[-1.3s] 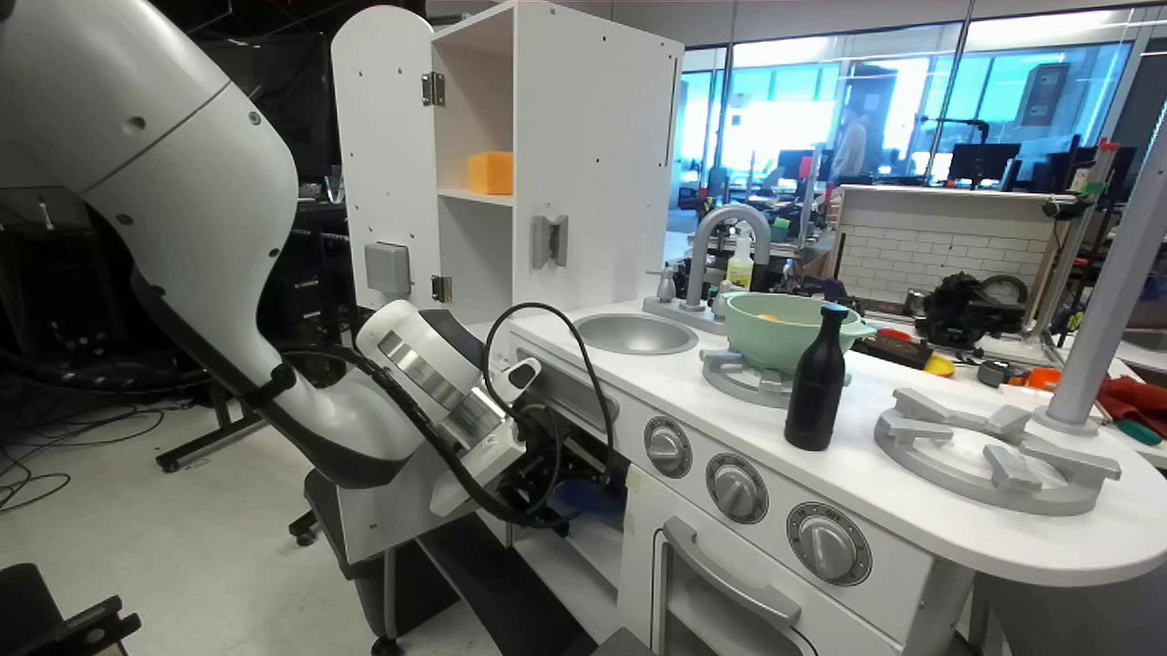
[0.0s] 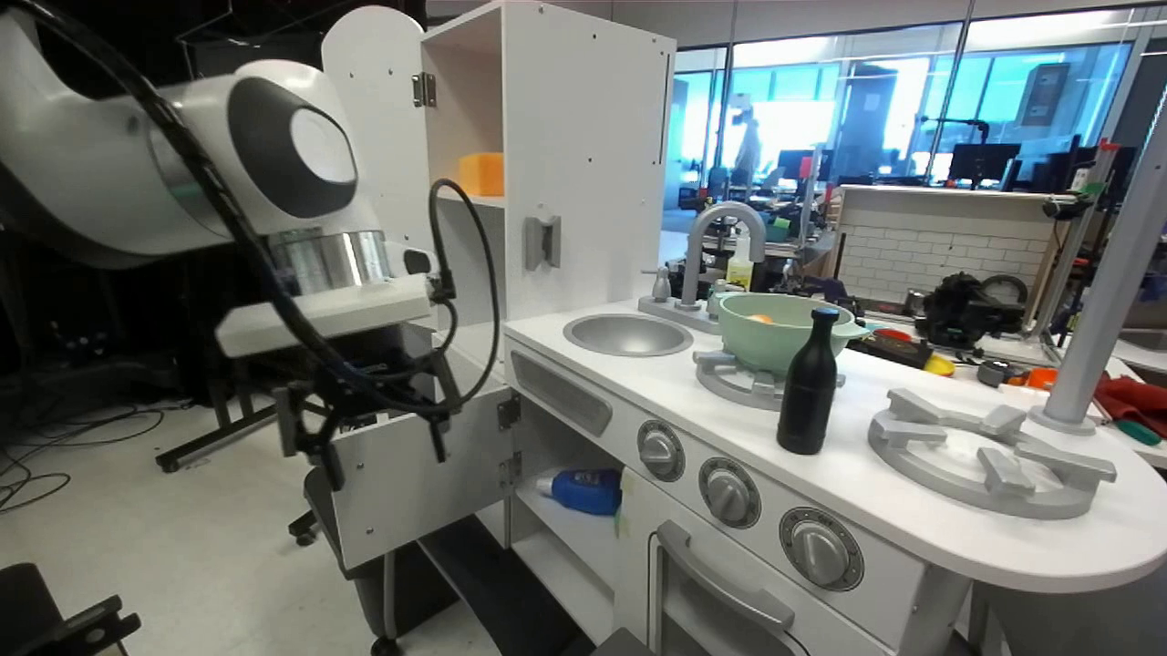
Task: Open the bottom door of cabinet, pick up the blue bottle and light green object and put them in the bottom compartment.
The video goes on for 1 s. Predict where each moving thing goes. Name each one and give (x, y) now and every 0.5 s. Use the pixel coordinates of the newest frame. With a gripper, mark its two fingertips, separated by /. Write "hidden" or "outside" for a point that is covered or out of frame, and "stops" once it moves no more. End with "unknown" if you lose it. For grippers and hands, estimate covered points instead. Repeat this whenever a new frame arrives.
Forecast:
gripper: (441, 459)/(347, 485) (278, 462)/(156, 468) (132, 364)/(22, 346)

